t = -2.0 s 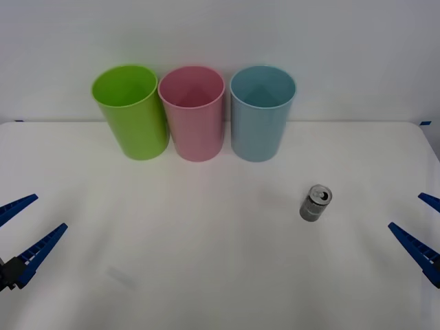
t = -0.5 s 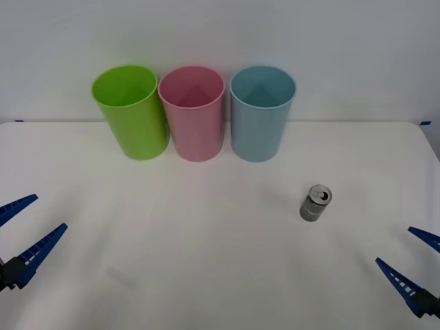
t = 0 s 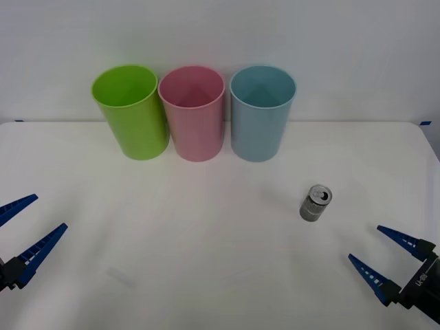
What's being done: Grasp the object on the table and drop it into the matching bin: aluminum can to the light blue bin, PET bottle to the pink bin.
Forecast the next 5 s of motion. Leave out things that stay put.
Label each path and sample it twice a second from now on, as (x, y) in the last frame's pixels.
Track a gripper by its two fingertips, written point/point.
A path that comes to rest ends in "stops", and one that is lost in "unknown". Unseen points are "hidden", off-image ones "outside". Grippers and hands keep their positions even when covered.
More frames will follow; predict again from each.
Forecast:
aluminum soda can: (316, 203) (316, 203) (316, 203) (316, 203) (316, 203) (315, 203) (312, 205) (311, 202) (317, 185) (316, 150) (308, 98)
robot's right gripper: (354, 256)/(380, 230) (329, 241)/(357, 218) (311, 229)/(340, 209) (297, 215)/(328, 198) (288, 207)/(319, 191) (288, 206)/(317, 190) (300, 199)/(306, 196) (300, 196)/(302, 195) (306, 179)/(308, 178) (302, 145)/(304, 144) (294, 87)/(296, 86)

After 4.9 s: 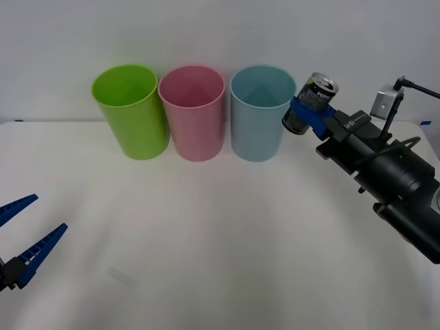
aluminum soda can: (310, 103) (297, 66) (285, 47) (274, 42) (272, 46) hidden hidden hidden hidden hidden hidden
robot's right gripper: (295, 95)/(297, 95) (283, 57)/(285, 57) (274, 40)/(276, 40) (264, 34)/(267, 34) (262, 36)/(268, 36) (246, 38)/(282, 36) (253, 52)/(291, 47) (270, 86)/(306, 75) (292, 135)/(324, 116) (315, 186)/(346, 155) (339, 219)/(366, 185)

